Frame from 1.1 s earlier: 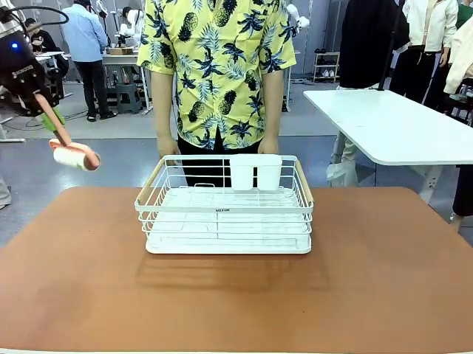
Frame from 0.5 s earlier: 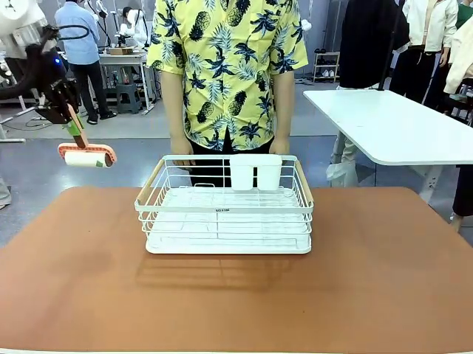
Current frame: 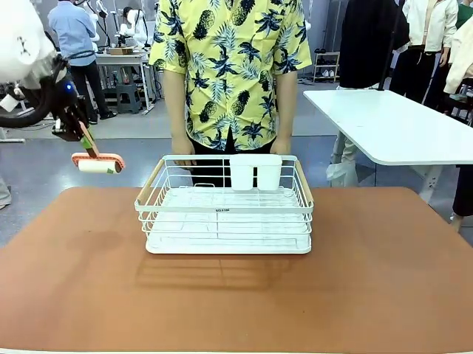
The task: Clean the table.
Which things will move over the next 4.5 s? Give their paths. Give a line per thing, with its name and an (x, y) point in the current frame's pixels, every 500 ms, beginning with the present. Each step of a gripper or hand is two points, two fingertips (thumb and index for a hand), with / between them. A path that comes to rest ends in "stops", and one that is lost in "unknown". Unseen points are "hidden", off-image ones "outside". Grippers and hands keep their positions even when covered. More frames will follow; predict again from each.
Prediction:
pink lint roller: (96, 155) (103, 175) (111, 188) (110, 195) (109, 201) (108, 206) (108, 213) stops
human hand on the left: (195, 164)/(190, 170) (196, 164)/(191, 170) (194, 164)/(189, 170) (194, 163)/(188, 170) (193, 163)/(187, 170) (192, 163)/(187, 170) (193, 163)/(188, 170) (195, 163)/(190, 170) (201, 163)/(195, 170) (210, 162)/(204, 169)
human hand on the right: (272, 162)/(276, 170) (272, 162)/(276, 170) (270, 162)/(274, 170) (268, 162)/(273, 170) (267, 162)/(272, 170) (266, 162)/(271, 170) (267, 162)/(271, 170) (268, 162)/(273, 170) (274, 162)/(279, 170) (282, 163)/(287, 170)
robot's left gripper: (91, 140)/(88, 145) (96, 161)/(93, 167) (105, 176)/(103, 182) (103, 187)/(100, 192) (103, 187)/(97, 203) (100, 191)/(90, 212) (91, 185)/(74, 210) (92, 181)/(75, 205) stops

